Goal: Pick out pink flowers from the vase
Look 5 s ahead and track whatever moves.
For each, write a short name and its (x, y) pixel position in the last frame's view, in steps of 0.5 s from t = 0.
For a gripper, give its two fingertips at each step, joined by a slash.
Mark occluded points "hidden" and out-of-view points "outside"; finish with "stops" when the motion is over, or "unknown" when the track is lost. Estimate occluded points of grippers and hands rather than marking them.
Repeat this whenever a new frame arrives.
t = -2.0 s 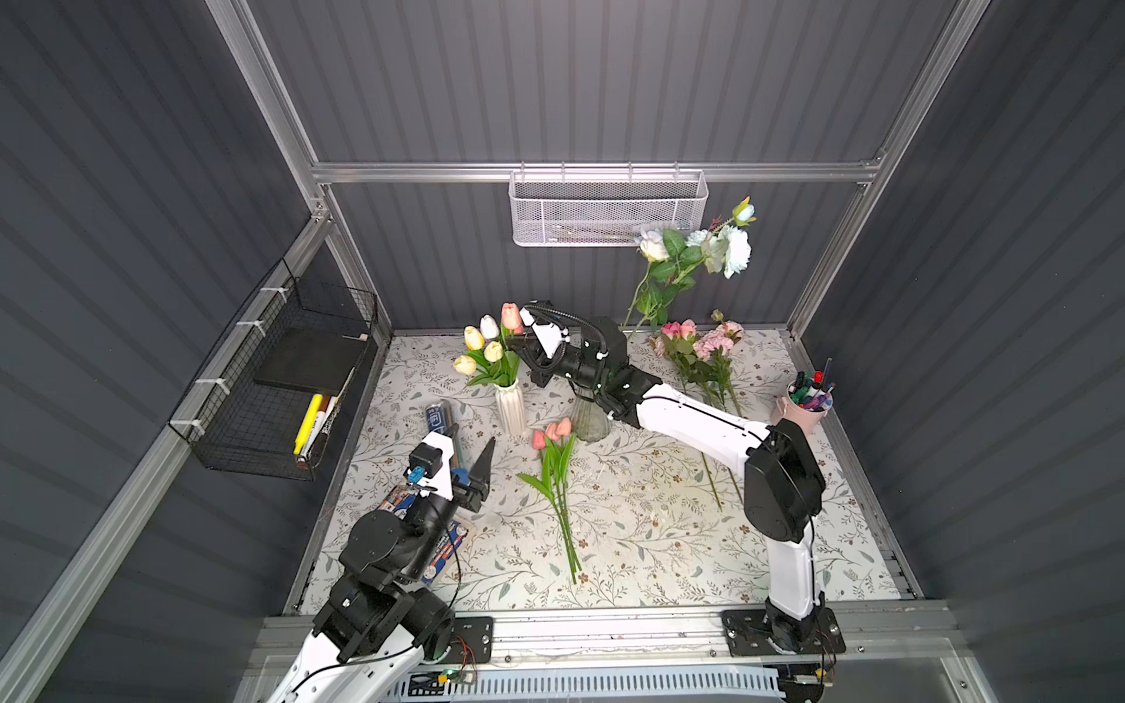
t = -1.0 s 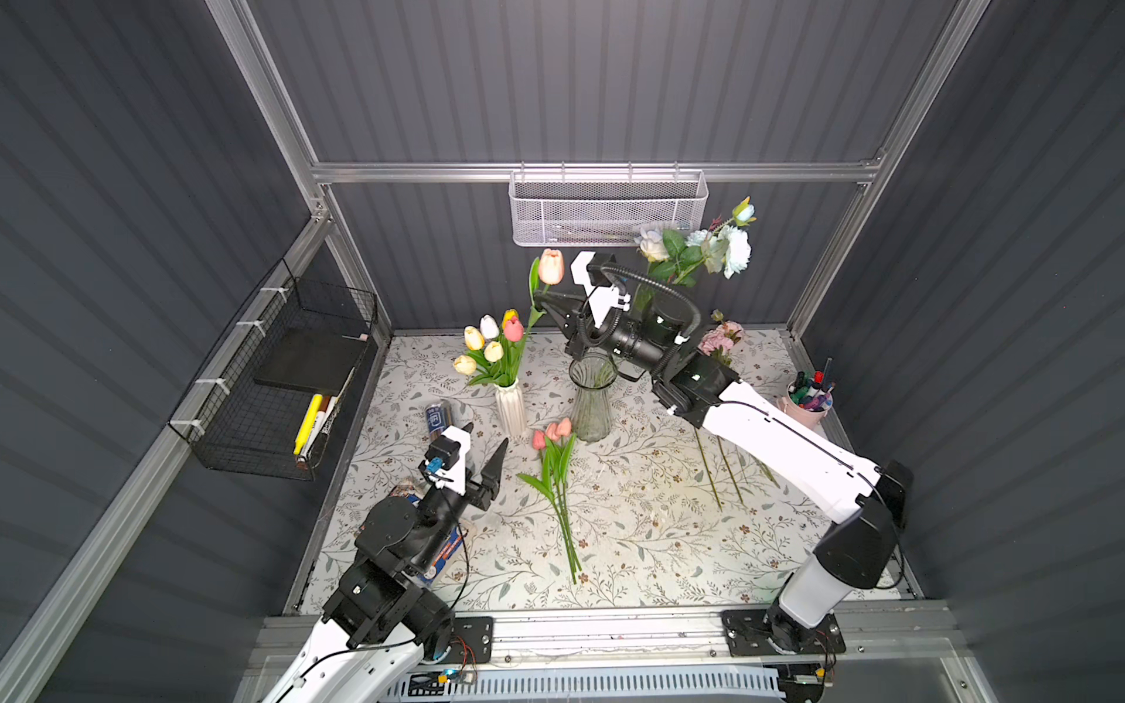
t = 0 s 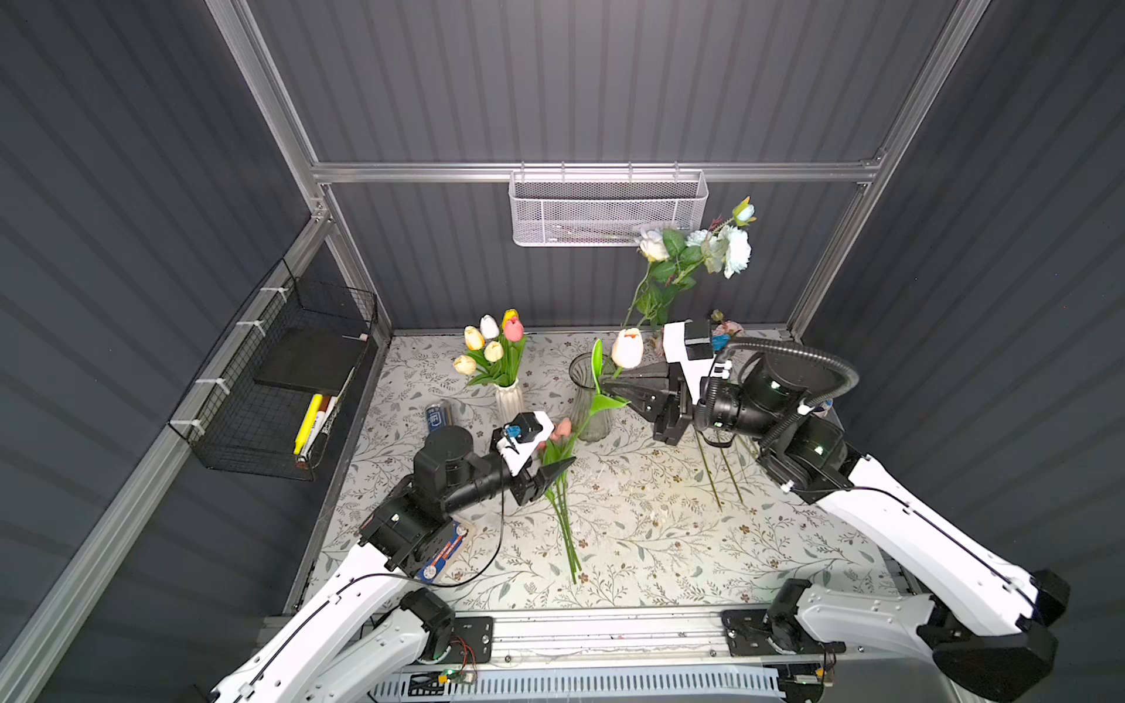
pale pink tulip: (603, 388) (606, 395) (583, 384) (561, 370) (556, 360) (558, 361) (569, 403) (573, 438) (577, 474) (576, 491) (575, 492)
robot's left gripper: (555, 429)/(574, 457) (576, 450)/(580, 456) (573, 454)/(573, 454) (573, 441)/(574, 441) (573, 441)/(573, 442) (570, 439)/(584, 460) (500, 428)/(534, 456) (482, 427)/(520, 449) stops
robot's right gripper: (601, 383)/(601, 382) (605, 392)/(605, 391) (607, 397)/(617, 369) (571, 437)/(577, 417) (556, 427)/(560, 418) (558, 425)/(559, 424) (593, 475)/(593, 475) (605, 527)/(606, 527) (584, 517)/(584, 516) (578, 515)/(591, 511) (575, 472)/(588, 466)

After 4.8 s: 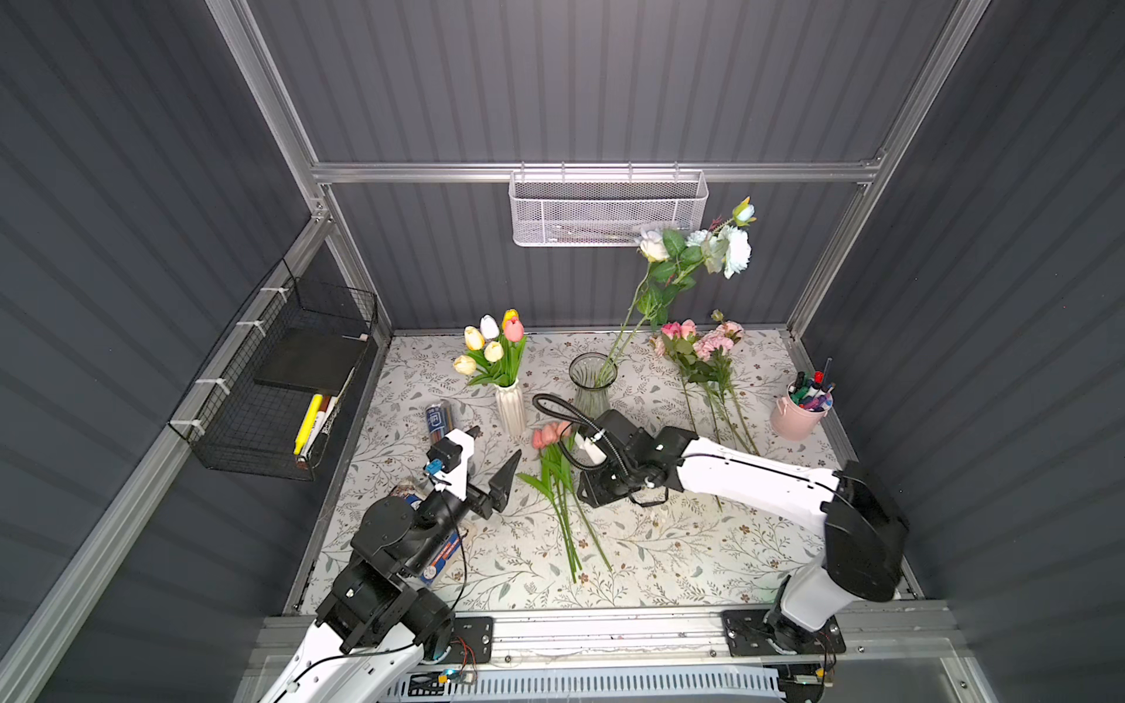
pink tulip: (512, 367) (512, 367) (512, 367) (511, 367) (510, 366) (510, 366) (516, 344) (542, 316) (574, 344) (596, 378) (599, 383)
robot's left gripper: (480, 429)/(519, 450) (476, 429)/(515, 450) (494, 431)/(528, 453) (490, 431)/(525, 455) (492, 432)/(527, 457) (492, 432)/(527, 457) (491, 432)/(527, 457) (494, 432)/(528, 455) (528, 417)/(550, 434) (577, 421)/(587, 437) (588, 432)/(588, 433)
robot's right gripper: (579, 496)/(592, 491) (543, 414)/(553, 404) (524, 347)/(530, 341) (514, 349)/(520, 343) (509, 349)/(516, 343) (511, 345)/(511, 345) (516, 328)/(516, 328) (539, 287)/(539, 287) (589, 316)/(589, 316) (606, 358)/(606, 358) (608, 360)/(608, 360)

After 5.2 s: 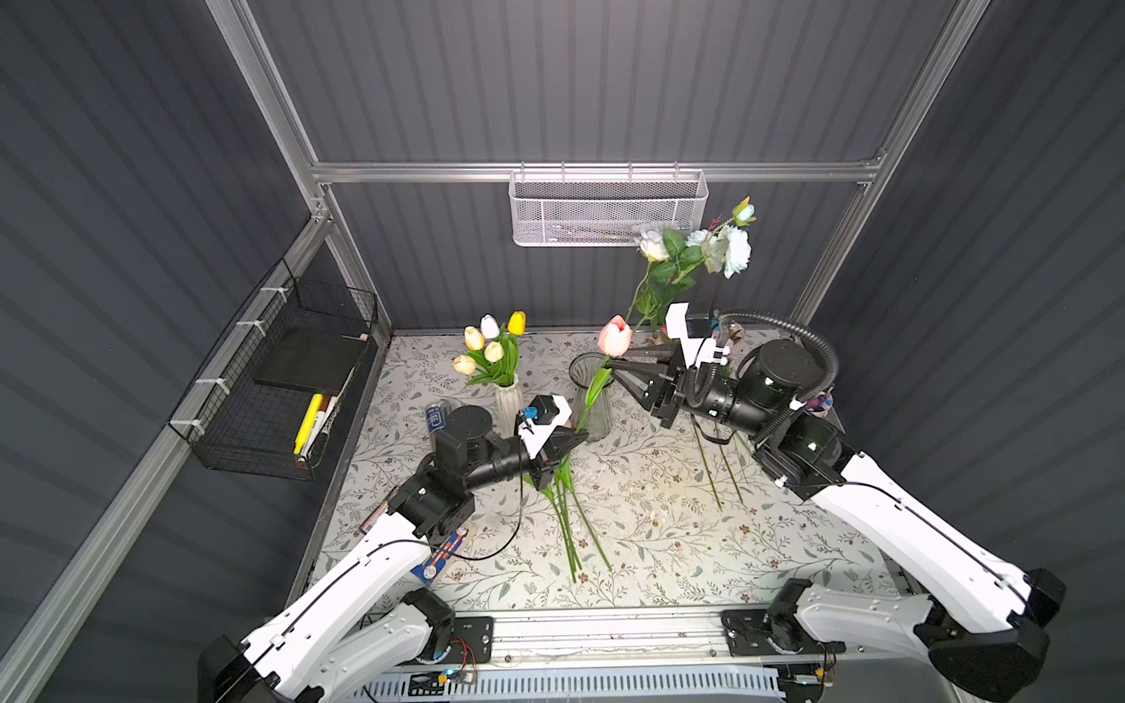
pink tulip: (598, 383) (578, 377) (570, 368) (575, 376) (578, 371) (589, 410) (593, 453) (593, 484) stops
robot's left gripper: (587, 433)/(587, 434) (586, 433)/(586, 434) (591, 428)/(592, 429) (596, 438)/(596, 439) (594, 433)/(600, 448) (542, 423)/(566, 454) (470, 432)/(506, 449) stops
robot's right gripper: (606, 365)/(610, 355) (622, 387)/(630, 366) (581, 427)/(587, 408) (573, 426)/(577, 414) (574, 422)/(574, 422) (593, 438)/(593, 438) (599, 501)/(599, 500) (596, 492)/(596, 491) stops

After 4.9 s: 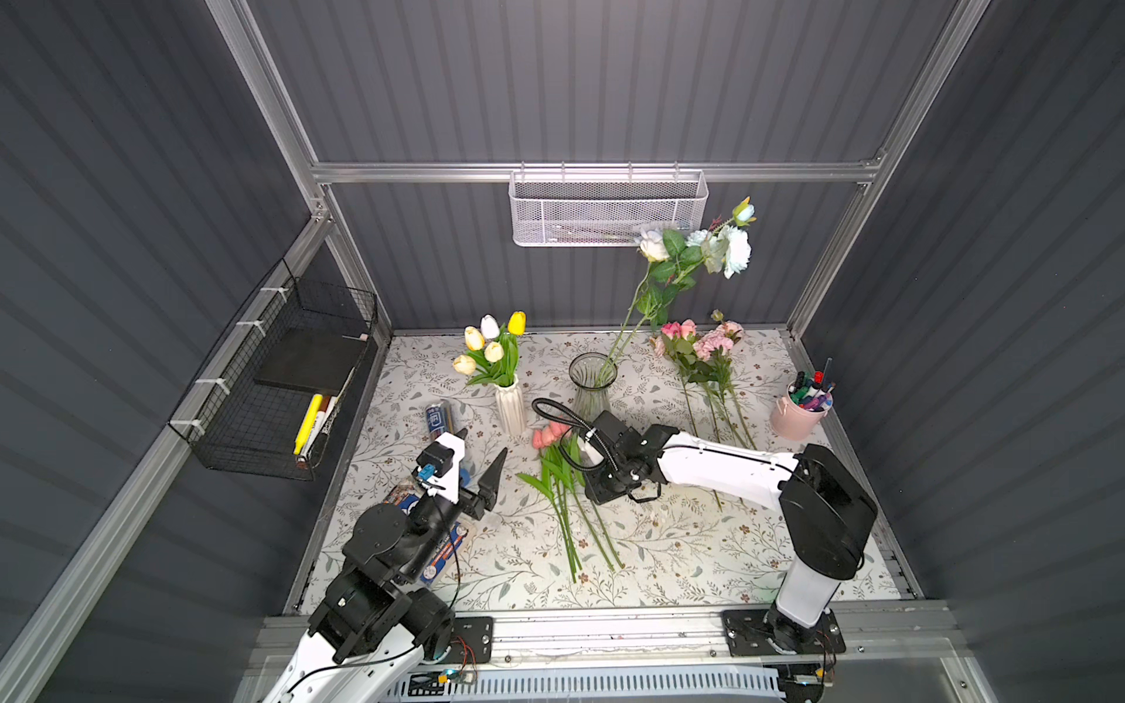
robot's left gripper: (468, 431)/(505, 449) (471, 432)/(507, 451) (474, 431)/(522, 454) (438, 431)/(493, 449) (439, 422)/(485, 431) (434, 432)/(477, 434) (447, 423)/(487, 426) (451, 410)/(491, 413) stops
robot's right gripper: (588, 494)/(598, 490) (588, 474)/(601, 468) (612, 458)/(632, 444) (690, 437)/(740, 424) (729, 419)/(782, 417) (744, 437)/(790, 445) (722, 432)/(764, 434) (721, 411)/(761, 414) stops

